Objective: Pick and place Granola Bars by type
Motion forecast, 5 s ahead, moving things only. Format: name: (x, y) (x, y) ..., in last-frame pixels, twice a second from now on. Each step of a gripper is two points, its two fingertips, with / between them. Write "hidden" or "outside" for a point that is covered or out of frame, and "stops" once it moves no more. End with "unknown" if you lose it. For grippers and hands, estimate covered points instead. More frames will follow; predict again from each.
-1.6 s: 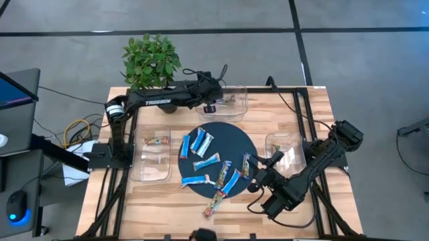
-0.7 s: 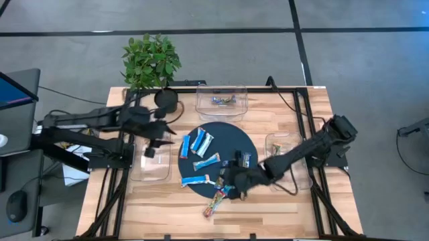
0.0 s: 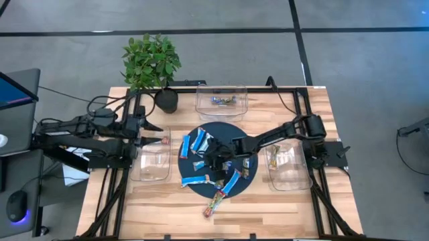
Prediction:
light blue granola bar: (206, 161) (207, 160) (208, 159) (206, 159) (208, 156) (233, 159) (257, 162) (276, 158) (279, 155) (281, 157) (282, 159)
robot's left gripper: (164, 130)/(163, 138) (171, 132)/(170, 140) (173, 134)/(172, 141) (173, 134)/(172, 142) (172, 134)/(172, 141) (177, 136)/(176, 144) (189, 142)/(187, 150) (190, 141)/(189, 149) (189, 142)/(188, 150) stops
robot's right gripper: (204, 166)/(203, 161) (208, 165)/(207, 160) (209, 164)/(208, 160) (206, 162)/(206, 160) (217, 160)/(217, 157) (245, 163)/(246, 161) (256, 175)/(258, 173) (279, 159)/(281, 158) (281, 158)/(283, 158) (281, 155)/(287, 153) (259, 151)/(264, 146)

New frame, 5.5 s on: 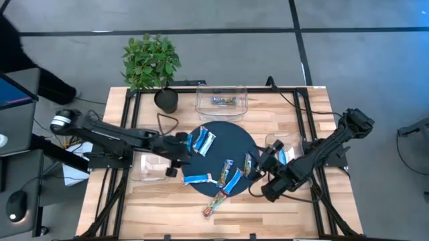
red granola bar: (214, 204) (214, 204) (214, 204) (214, 204) (214, 204) (214, 204) (213, 203) (207, 197) (205, 192) stops
robot's left gripper: (193, 157)/(192, 164) (194, 144)/(194, 151) (190, 140)/(191, 146) (200, 170)/(196, 176) (206, 183)/(201, 189) (219, 200)/(214, 205) (219, 208)/(213, 213) (211, 201)/(206, 206) (208, 193)/(204, 199) (203, 184)/(201, 191) (203, 182)/(202, 189)

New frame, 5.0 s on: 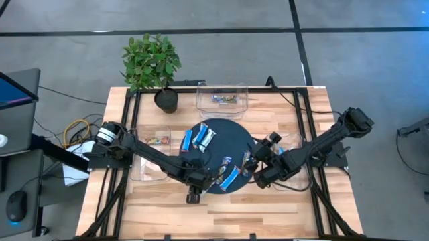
red granola bar: (204, 191) (205, 191) (205, 191) (204, 191) (204, 191) (203, 187) (202, 185) hidden (157, 150) hidden hidden
robot's left gripper: (203, 182)/(202, 189) (204, 185)/(203, 192) (206, 185)/(205, 192) (206, 186)/(205, 192) (205, 188)/(205, 189) (206, 188)/(206, 188) (198, 165)/(198, 165) (160, 133)/(160, 133) (150, 135)/(150, 135) (148, 133)/(148, 135) (152, 131)/(153, 135)

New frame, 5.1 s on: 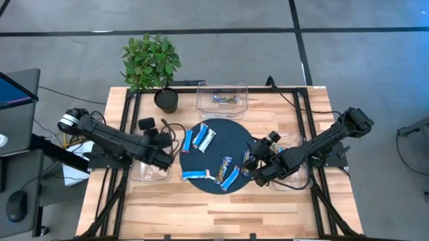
dark blue nut granola bar: (223, 170) (223, 170) (223, 170) (223, 170) (223, 170) (223, 170) (223, 170) (223, 170) (223, 170) (219, 169) (213, 156)
robot's left gripper: (157, 132)/(158, 135) (168, 146)/(169, 150) (165, 154)/(166, 158) (168, 154)/(168, 158) (168, 155)/(170, 159) (164, 166)/(165, 170) stops
robot's right gripper: (247, 142)/(251, 137) (247, 142)/(251, 137) (246, 136)/(251, 132) (245, 140)/(249, 135) (229, 154)/(231, 147) (225, 165)/(224, 158) (222, 172)/(220, 166) (222, 174)/(220, 170) (221, 172)/(221, 170) (218, 171)/(218, 171) (208, 159)/(208, 159)

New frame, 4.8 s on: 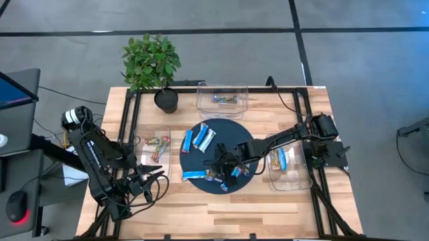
dark blue nut granola bar: (216, 168) (210, 137) (214, 110) (216, 101) (213, 103) stops
robot's left gripper: (162, 167)/(164, 171) (162, 167)/(164, 171) (162, 167)/(164, 171) (162, 167)/(164, 171) (162, 167)/(164, 171) (162, 167)/(164, 171) (163, 168)/(164, 171) (163, 168)/(164, 172) (165, 166)/(166, 169) (170, 155)/(172, 159) (186, 162)/(186, 165)
robot's right gripper: (213, 170)/(213, 169) (205, 135)/(205, 135) (215, 103)/(215, 103) (218, 96)/(218, 96) (218, 96)/(220, 95) (213, 100)/(216, 96) (206, 115)/(207, 110) (222, 128)/(222, 122) (231, 152)/(230, 146) (236, 169)/(234, 163) (233, 161)/(233, 155)

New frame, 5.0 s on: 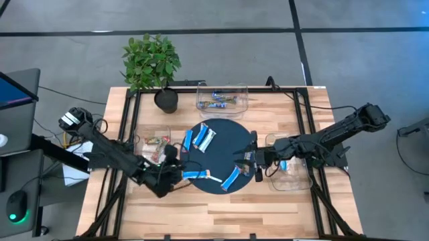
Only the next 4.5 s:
robot's left gripper: (186, 162)/(186, 165) (195, 148)/(195, 152) (209, 163)/(208, 167) (221, 169)/(219, 177) (225, 172)/(223, 182) (228, 175)/(227, 185) (228, 174)/(227, 185) (228, 177)/(227, 181) (228, 179)/(228, 179) (227, 173)/(227, 173)

